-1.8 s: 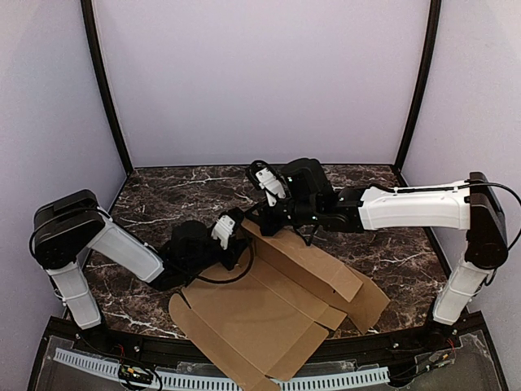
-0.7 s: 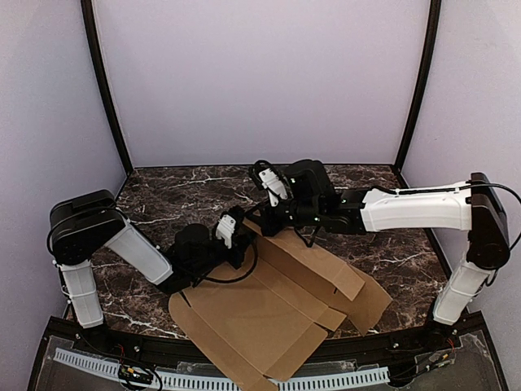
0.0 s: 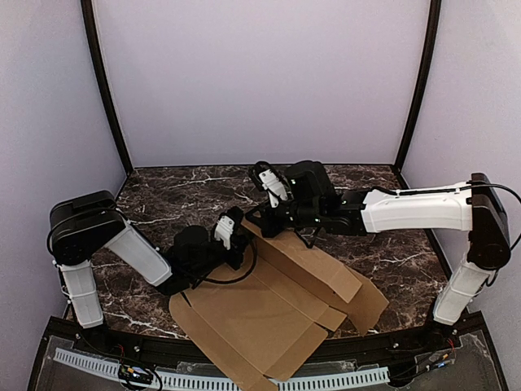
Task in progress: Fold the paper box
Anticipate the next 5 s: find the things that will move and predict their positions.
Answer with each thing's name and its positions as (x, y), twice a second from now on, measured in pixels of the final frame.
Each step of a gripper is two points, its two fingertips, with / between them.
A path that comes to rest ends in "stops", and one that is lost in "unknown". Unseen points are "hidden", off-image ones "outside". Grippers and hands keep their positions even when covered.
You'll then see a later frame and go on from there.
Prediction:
brown cardboard box: (273, 303) (263, 292) (254, 281) (249, 277) (248, 277) (248, 275) (249, 271) (250, 265) (254, 252) (254, 246) (252, 247)
robot's left gripper: (251, 233)/(251, 233) (246, 232)/(246, 232) (214, 222)/(214, 222) (197, 229)/(197, 229) (196, 229)/(196, 229) (197, 230)/(197, 230) (197, 230)/(197, 230) (189, 225)/(189, 225) (187, 220)/(187, 220) (189, 227)/(189, 227) (192, 226)/(192, 226)
robot's right gripper: (247, 217)/(247, 217) (249, 217)/(254, 214) (278, 191)/(288, 185) (312, 206)/(312, 206) (301, 214)/(301, 214) (285, 208)/(285, 208) (283, 210)/(283, 210) (318, 218)/(318, 218) (336, 229)/(336, 229) (325, 221)/(325, 221) (306, 214)/(306, 214)

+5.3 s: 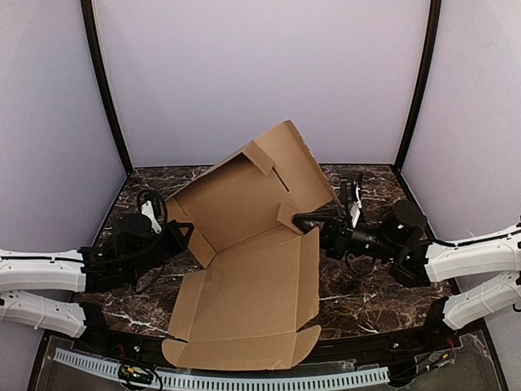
brown cardboard box: (250, 249) (253, 257) (251, 255) (245, 266) (240, 275) (235, 284) (229, 285) (223, 285) (220, 284) (227, 280) (235, 272)
robot's left gripper: (192, 226)/(192, 226) (191, 225)/(191, 225) (187, 218)/(187, 218) (182, 217)/(182, 217) (176, 217)/(176, 217) (183, 220)/(183, 220) (182, 221)/(182, 221) (182, 219)/(182, 219) (181, 219)/(181, 219) (179, 223)/(179, 223) (178, 224)/(178, 224)
robot's right gripper: (294, 219)/(294, 219) (291, 224)/(291, 224) (312, 225)/(312, 225) (335, 241)/(336, 238) (346, 239)/(354, 225) (334, 254)/(340, 233) (320, 270)/(321, 250) (308, 269)/(309, 250) (287, 272)/(294, 252) (270, 253)/(288, 236) (266, 227)/(287, 216)

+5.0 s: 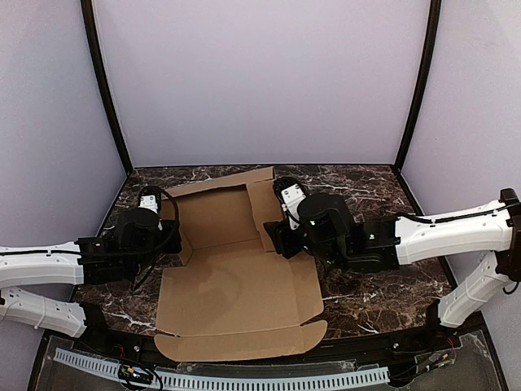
brown cardboard box: (236, 271) (239, 266) (239, 266) (239, 266) (242, 265) (248, 262) (249, 262) (245, 263) (242, 265) (243, 272) (240, 271)
robot's left gripper: (178, 223)/(178, 223) (178, 222)/(178, 222) (178, 222)/(178, 222) (177, 221)/(177, 221) (176, 223)/(176, 223) (179, 222)/(192, 220) (179, 223)/(193, 221) (181, 225)/(184, 224) (178, 221)/(186, 220) (180, 234)/(181, 234) (177, 232)/(180, 231)
robot's right gripper: (266, 224)/(287, 213) (265, 215)/(284, 205) (261, 207)/(281, 196) (267, 197)/(280, 191) (271, 193)/(276, 190) (276, 187)/(276, 187) (276, 185)/(276, 185) (275, 187)/(275, 186) (274, 191)/(274, 191) (271, 199)/(271, 199) (269, 198)/(269, 198)

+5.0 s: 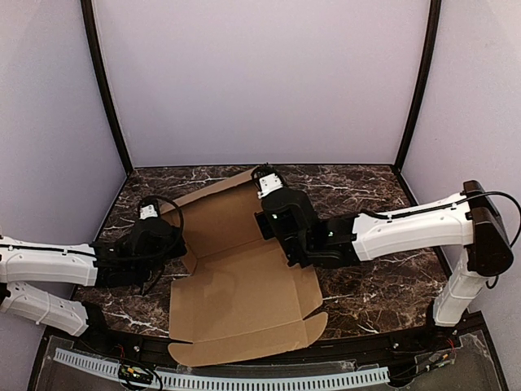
brown cardboard box: (239, 271) (234, 270) (233, 269) (245, 273) (259, 280) (265, 283) (263, 282) (263, 284) stops
robot's left gripper: (177, 232)/(180, 230) (167, 232)/(182, 227) (157, 238)/(176, 232) (146, 235)/(167, 232) (151, 206)/(171, 209) (193, 184)/(216, 191) (220, 188)/(240, 194) (225, 197)/(244, 203) (231, 204)/(248, 210) (235, 205)/(251, 210) (236, 206)/(252, 209)
robot's right gripper: (269, 198)/(269, 198) (263, 198)/(263, 197) (259, 193)/(259, 193) (260, 193)/(261, 193) (278, 207)/(279, 207) (267, 205)/(268, 205) (258, 212)/(258, 212) (256, 215)/(256, 215) (256, 223)/(260, 219) (258, 230)/(265, 224) (262, 238)/(268, 232)

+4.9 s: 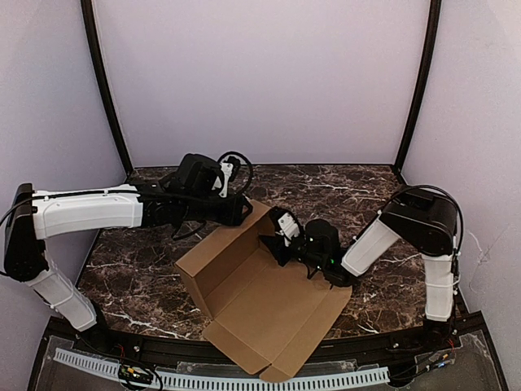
brown cardboard box: (263, 288) (260, 287) (263, 287) (264, 287) (263, 287) (271, 274) (280, 258) (306, 253) (317, 263) (315, 269) (306, 267)
robot's left gripper: (236, 206)/(251, 210) (237, 206)/(252, 210) (242, 208)/(255, 210) (244, 209)/(257, 212) (241, 209)/(257, 212) (223, 194)/(245, 202) (177, 186)/(203, 194) (156, 202)/(180, 209) (159, 211)/(182, 218) (164, 216)/(187, 223) (180, 221)/(203, 228)
robot's right gripper: (261, 236)/(268, 230) (264, 235)/(265, 235) (262, 234)/(267, 230) (260, 221)/(262, 220) (260, 221)/(261, 221) (259, 222)/(259, 221) (249, 196)/(249, 195) (255, 188)/(255, 187) (268, 229)/(268, 226) (265, 230)/(263, 213) (246, 234)/(244, 215)

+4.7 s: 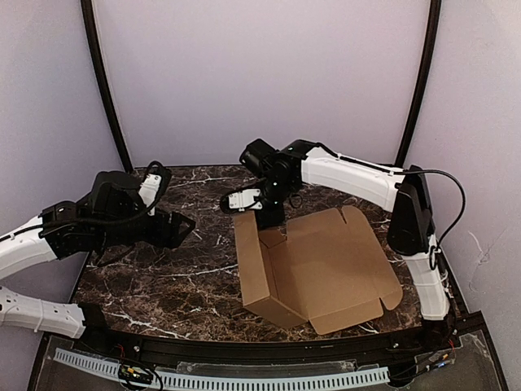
brown cardboard box: (314, 269) (301, 266) (297, 267) (295, 266) (295, 266) (294, 267) (292, 268) (286, 260) (279, 236) (274, 223) (273, 220)
robot's left gripper: (170, 217)/(194, 224) (183, 226)/(206, 232) (191, 228)/(213, 234) (201, 221)/(224, 228) (208, 220)/(230, 226) (201, 219)/(223, 224) (179, 218)/(201, 223) (170, 223)/(191, 228) (150, 224)/(172, 228) (152, 229)/(175, 233) (154, 228)/(180, 232)
robot's right gripper: (260, 229)/(258, 211) (245, 235)/(243, 214) (263, 216)/(263, 190) (288, 199)/(296, 173) (279, 210)/(292, 195) (257, 229)/(268, 225) (242, 241)/(249, 238) (222, 256)/(225, 254) (237, 289)/(238, 288) (253, 292)/(254, 288) (262, 285)/(265, 263)

